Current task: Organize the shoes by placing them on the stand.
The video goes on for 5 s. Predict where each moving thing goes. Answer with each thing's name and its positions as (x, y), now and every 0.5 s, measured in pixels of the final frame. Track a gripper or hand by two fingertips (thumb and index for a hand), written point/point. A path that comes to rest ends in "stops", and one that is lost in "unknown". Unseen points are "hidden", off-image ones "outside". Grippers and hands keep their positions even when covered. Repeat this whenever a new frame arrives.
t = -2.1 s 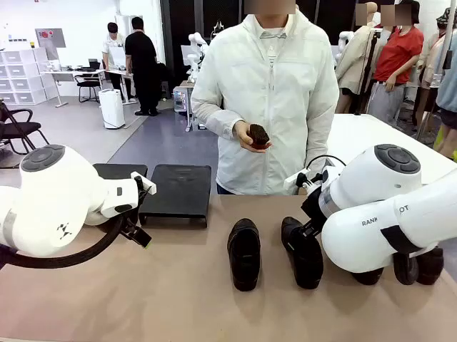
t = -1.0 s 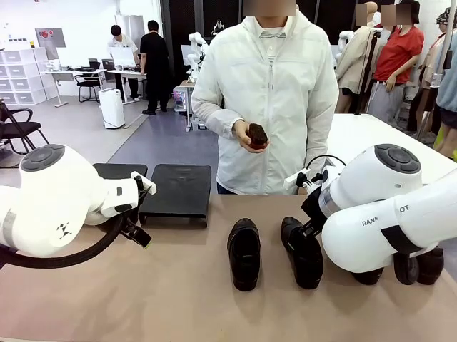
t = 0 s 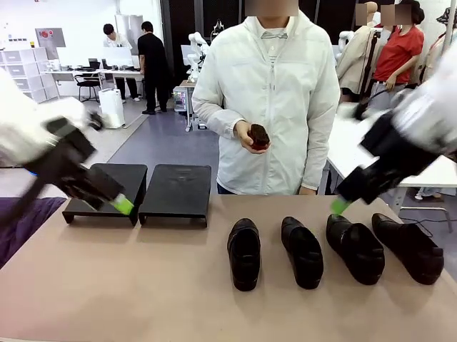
black leather shoe: (356, 249) (356, 249) (356, 249) (356, 249) (356, 249) (330, 216) (286, 163) (273, 150) stops
brown shoe brush: (259, 137) (260, 137) (262, 138) (264, 140) (267, 141) (260, 142) (246, 143) (241, 142) (256, 129) (260, 133) (249, 126)
hand on the left: (252, 143)/(269, 145) (253, 143)/(270, 145) (255, 145)/(272, 146) (256, 146)/(273, 148) (258, 147)/(275, 151) (252, 148)/(268, 152) (239, 149)/(256, 152) (235, 148)/(251, 151) (258, 120)/(266, 126) (270, 123)/(273, 131) (253, 118)/(258, 123)
hand on the right: (298, 203)/(304, 214) (299, 202)/(305, 213) (291, 179)/(291, 190) (360, 194)/(374, 219) (366, 234)/(383, 251) (343, 209)/(356, 230) (298, 152)/(306, 175) (283, 138)/(290, 163) (285, 143)/(292, 167) stops
robot's left gripper: (127, 208)/(102, 205) (6, 177)/outside outside stops
robot's right gripper: (366, 202)/(336, 209) outside/(444, 168) outside outside/(453, 168) outside/(451, 168) (427, 180)/(396, 168) outside outside (369, 189)/(335, 179) (432, 178)/(399, 161) outside

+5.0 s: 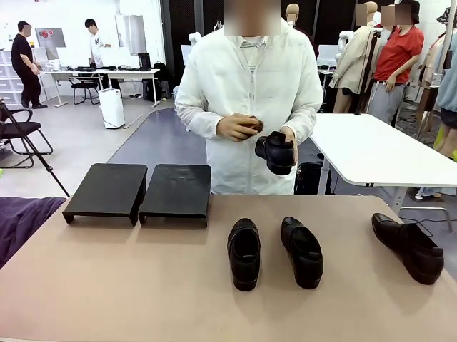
black leather shoe: (276, 152) (276, 152) (302, 166) (334, 206) (356, 249) (358, 253) stops
brown shoe brush: (249, 126) (241, 132) (245, 134) (247, 137) (247, 139) (248, 138) (250, 136) (249, 133) (248, 131) (246, 129) (243, 131)
hand on the left: (253, 118)/(258, 123) (237, 128)/(247, 139) (241, 131)/(251, 142) (243, 134)/(252, 146) (243, 137)/(251, 149) (244, 135)/(253, 147) (247, 133)/(257, 143) (246, 131)/(257, 141) (246, 129)/(257, 138) (245, 127)/(255, 136) (242, 129)/(252, 138)
hand on the right: (286, 141)/(294, 165) (286, 140)/(293, 164) (315, 154)/(326, 177) (350, 198)/(363, 220) (374, 242)/(389, 264) (370, 219)/(389, 238) (343, 171)/(352, 191) outside outside outside outside
robot's right gripper: outside (388, 204)/(357, 190) outside/(433, 172) outside outside outside outside/(423, 145) (305, 191)/(269, 186) (293, 205)/(258, 201) (298, 223)/(264, 217) (287, 244)/(253, 239)

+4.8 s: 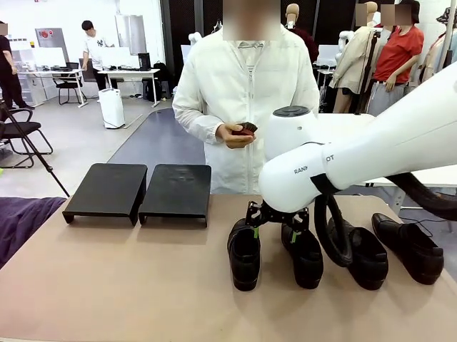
black leather shoe: (244, 254) (244, 254) (244, 254) (244, 255) (238, 249) (201, 255) (175, 259) (172, 257) (174, 264) (176, 269) (176, 269)
black leather shoe: (408, 248) (408, 248) (408, 248) (408, 248) (408, 248) (408, 248) (408, 248) (408, 248) (408, 246) (398, 228) (372, 190)
brown shoe brush: (244, 130) (242, 131) (246, 134) (253, 135) hidden hidden (264, 135) (262, 135) (261, 135) (261, 135) hidden
hand on the left: (242, 128)/(252, 138) (241, 129)/(251, 138) (246, 133)/(254, 142) (250, 133)/(259, 143) outside outside (262, 133)/(268, 144) (260, 133)/(267, 144) (259, 133)/(266, 144) (258, 133)/(266, 145) outside
hand on the right: outside outside (296, 200)/(301, 210) (296, 198)/(302, 209) (302, 184)/(303, 195) outside (430, 227)/(440, 239) (431, 236)/(446, 254) (431, 242)/(450, 262) (419, 223)/(438, 241) (391, 176)/(408, 192)
robot's right gripper: (293, 239)/(259, 234) (280, 252)/(248, 247) (271, 256)/(250, 254) (261, 258)/(257, 257) (257, 250)/(256, 250) (218, 258)/(216, 258) (185, 264)/(183, 264) (182, 258)/(181, 258) (188, 259)/(173, 255) (197, 256)/(165, 249) (213, 242)/(176, 236)

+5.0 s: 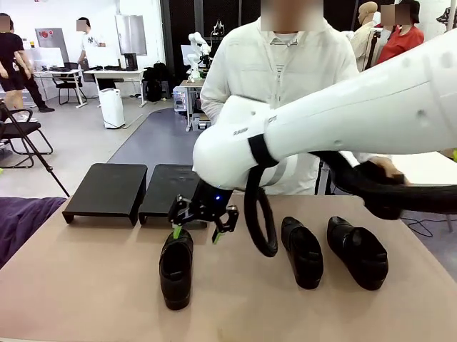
black leather shoe: (372, 190) (320, 167) (280, 151) (273, 148) (275, 148) (279, 149) (286, 151) (294, 151) (298, 149) stops
brown shoe brush: hidden hidden hidden (242, 130) (243, 130) (250, 126) (266, 124) (280, 127) (286, 125) stops
hand on the left: outside outside outside (239, 128)/(250, 138) (240, 127)/(251, 137) (248, 122)/(258, 132) (272, 116)/(276, 126) (292, 117)/(293, 126) (298, 115)/(299, 125) (296, 112)/(297, 122) (293, 111)/(294, 120)
hand on the right: (391, 176)/(408, 192) (335, 155)/(347, 177) (301, 142)/(310, 168) outside (286, 136)/(293, 160) (291, 138)/(297, 161) (299, 141)/(304, 163) (306, 142)/(310, 165) (311, 140)/(315, 163) (315, 137)/(318, 161) (312, 136)/(315, 159)
robot's left gripper: outside outside outside outside outside outside outside outside (11, 179)/outside (179, 242)/(132, 253) (199, 244)/(152, 255)
robot's right gripper: (213, 242)/(176, 236) (227, 244)/(191, 238) (177, 274)/(138, 277) (226, 237)/(191, 231) (371, 213)/(339, 185) outside outside outside stops

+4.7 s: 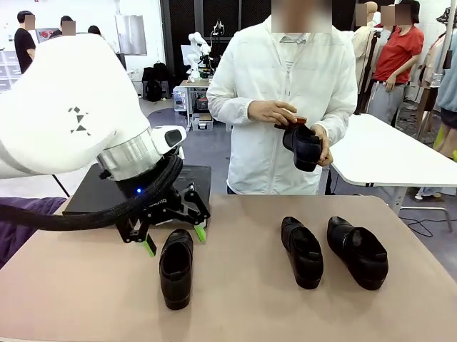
black leather shoe: (176, 269) (176, 269) (176, 269) (176, 269) (176, 269) (176, 269) (148, 256) (119, 243) (108, 240) (109, 246) (89, 223)
black leather shoe: (303, 146) (296, 146) (289, 146) (282, 146) (285, 145) stops
brown shoe brush: (291, 123) (286, 123) (282, 122) (278, 121) stops
hand on the left: (296, 110)/(296, 120) (292, 111)/(292, 120) (288, 111)/(287, 120) (285, 111)/(283, 120) stops
hand on the right: (317, 136)/(320, 160) (308, 136)/(312, 158) (299, 136)/(303, 157) (291, 136)/(295, 155) (295, 134)/(301, 153) (299, 133)/(306, 152) stops
robot's left gripper: (204, 239)/(158, 252) (204, 239)/(159, 251) (211, 241)/(175, 250) (213, 255)/(179, 265) (211, 260)/(182, 267) (201, 265)/(190, 268) (195, 264)/(193, 264) (149, 242)/(148, 242) (90, 242)/(89, 242) (109, 244)/(107, 243) (95, 202)/(93, 202)

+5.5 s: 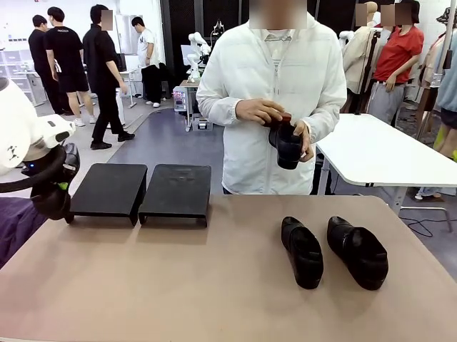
black leather shoe: (55, 182) (65, 181) (81, 170) (83, 175) (86, 179) (88, 183) stops
black leather shoe: (286, 145) (285, 145) (286, 145) (285, 145) (284, 144) (283, 143) (281, 142) (279, 142) (277, 142) (274, 142) (270, 142)
brown shoe brush: (276, 120) (278, 121) (279, 122) (278, 121) (277, 120) (275, 120) (273, 120) (270, 119) (262, 113) (254, 108) (249, 108)
hand on the left: (283, 110)/(281, 119) (284, 112)/(282, 121) (284, 113)/(283, 122) (284, 112)/(283, 121) (283, 112)/(282, 119) (282, 111)/(282, 118) (280, 112)/(279, 119) (275, 112)/(276, 118) (261, 108)/(268, 114) (248, 104)/(261, 109) (243, 105)/(255, 110)
hand on the right: (295, 134)/(302, 151) (294, 134)/(302, 152) (295, 135)/(302, 152) (294, 134)/(301, 152) (293, 133)/(300, 151) (292, 132)/(299, 151) (290, 132)/(297, 151) (289, 132)/(296, 150) (286, 131)/(294, 150) (283, 130)/(291, 150) (279, 130)/(287, 149)
robot's left gripper: (62, 186)/(61, 186) (66, 189)/(64, 189) (83, 174)/(82, 174) (87, 177)/(86, 177) (93, 176)/(81, 174) (99, 177)/(74, 173) (98, 172)/(78, 175) (30, 173)/(31, 190) (23, 189)/(23, 203) (24, 184)/(24, 199) (24, 184)/(24, 199)

